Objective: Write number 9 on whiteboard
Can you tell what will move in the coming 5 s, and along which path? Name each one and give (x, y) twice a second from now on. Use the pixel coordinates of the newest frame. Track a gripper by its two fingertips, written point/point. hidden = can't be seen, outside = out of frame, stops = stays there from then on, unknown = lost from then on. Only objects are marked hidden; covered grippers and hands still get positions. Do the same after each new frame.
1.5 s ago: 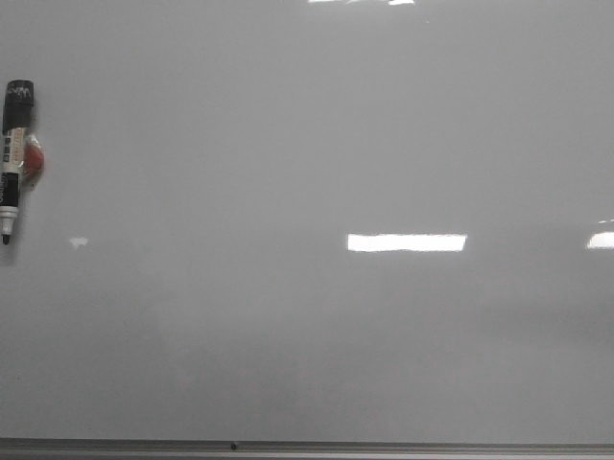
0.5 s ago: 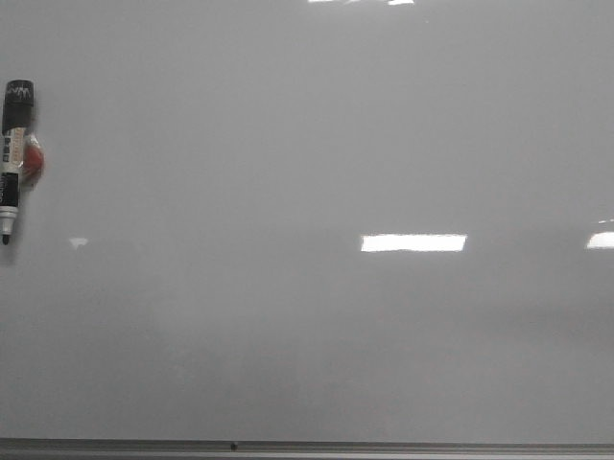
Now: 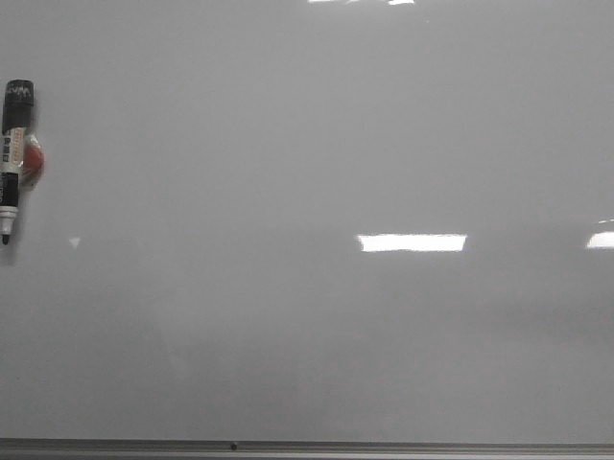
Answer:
black whiteboard marker with red magnet: (14, 161) (14, 161) (14, 161) (14, 161) (13, 160) (12, 160) (19, 160) (24, 139) (71, 98) (186, 60) (252, 65)
left gripper: outside outside outside outside (68, 193)/(53, 177) (68, 179)/(61, 185) (65, 175)/(51, 193) (42, 175)/(44, 137) (58, 157)/(62, 76) (157, 129)/(147, 74) (183, 146)/(176, 92)

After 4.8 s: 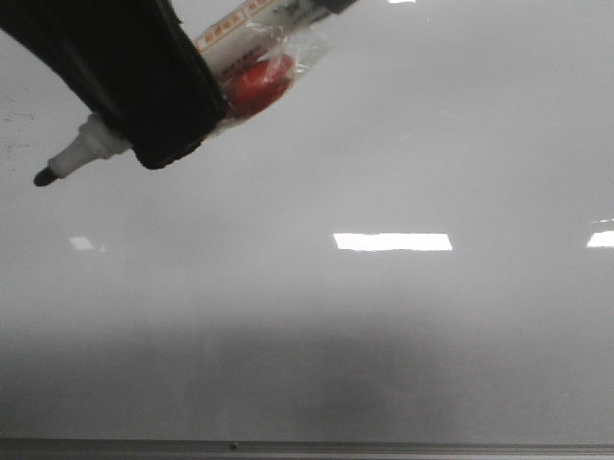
black whiteboard marker with red magnet: (217, 60) (308, 71) (399, 82) (491, 93) (443, 33) (407, 77) (364, 146) (392, 90) (410, 205) (409, 169) (333, 87)
left gripper: (184, 146)/(173, 88) (182, 148)/(181, 99) (180, 150)/(189, 109) (178, 151)/(197, 120) (178, 153)/(203, 115) (178, 153)/(203, 115) (178, 153)/(203, 115) (178, 153)/(203, 115) (178, 153)/(203, 115) (191, 144)/(217, 107) (234, 113)/(246, 75)
right gripper: outside outside outside (542, 88)/(526, 62) (477, 32)/(467, 13) (434, 76)/(425, 58) (386, 146)/(378, 128) (414, 88)/(405, 70) (433, 200)/(423, 182) (446, 164)/(430, 140) (408, 77)/(383, 46)

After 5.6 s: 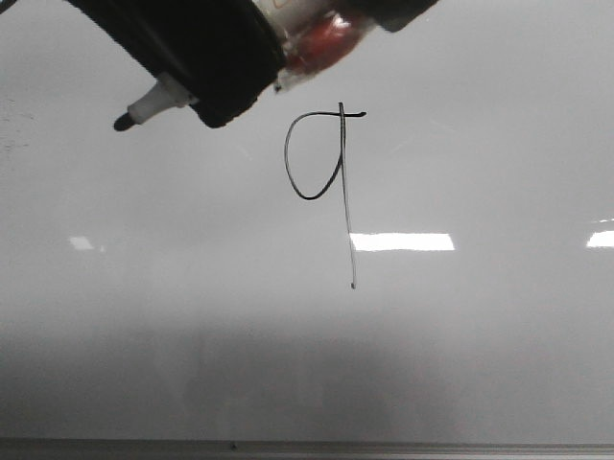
black whiteboard marker with red magnet: (276, 24) (277, 20) (194, 57) (21, 108) (2, 153) (1, 159) (1, 164) stops
left gripper: (242, 107)/(253, 62) (237, 110)/(249, 63) (151, 117)/(153, 72) (11, 157)/(7, 61) (1, 184)/(10, 128) (1, 185)/(8, 130) (0, 187)/(7, 131) outside outside outside outside

